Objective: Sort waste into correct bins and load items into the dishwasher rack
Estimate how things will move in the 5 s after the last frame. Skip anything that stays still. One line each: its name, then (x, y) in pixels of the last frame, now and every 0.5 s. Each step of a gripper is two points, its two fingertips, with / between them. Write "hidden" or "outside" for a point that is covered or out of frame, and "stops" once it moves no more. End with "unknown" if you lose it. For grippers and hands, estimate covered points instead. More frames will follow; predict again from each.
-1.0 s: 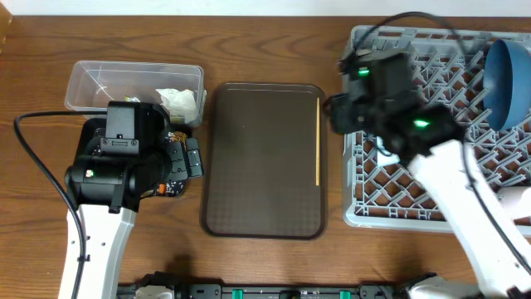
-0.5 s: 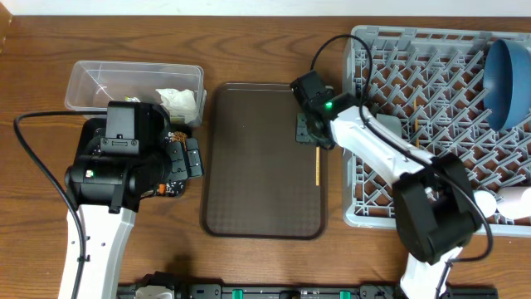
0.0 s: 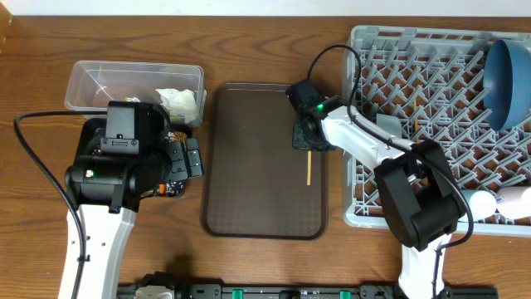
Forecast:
wooden chopstick: (309, 141) (309, 110) (410, 90) (438, 117) (430, 129) stops
robot's right gripper: (310, 143)/(310, 143) (313, 110)/(313, 110) (443, 92)/(443, 92) (428, 110)/(448, 111) (392, 104)/(441, 100) (393, 151)/(444, 141) (428, 168)/(493, 161) (399, 174)/(452, 169) (389, 167)/(435, 163) (384, 170)/(428, 168) (384, 170)/(428, 168)

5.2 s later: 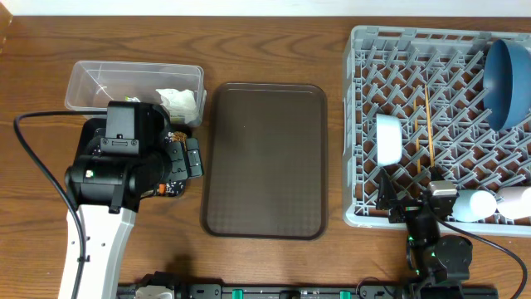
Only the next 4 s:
robot's left gripper: (155, 160)/(199, 154) (131, 141)/(182, 140) (133, 158)/(185, 163) (151, 162)/(197, 167) (156, 159)/(201, 165) (160, 163)/(203, 169) (161, 168)/(204, 172) stops

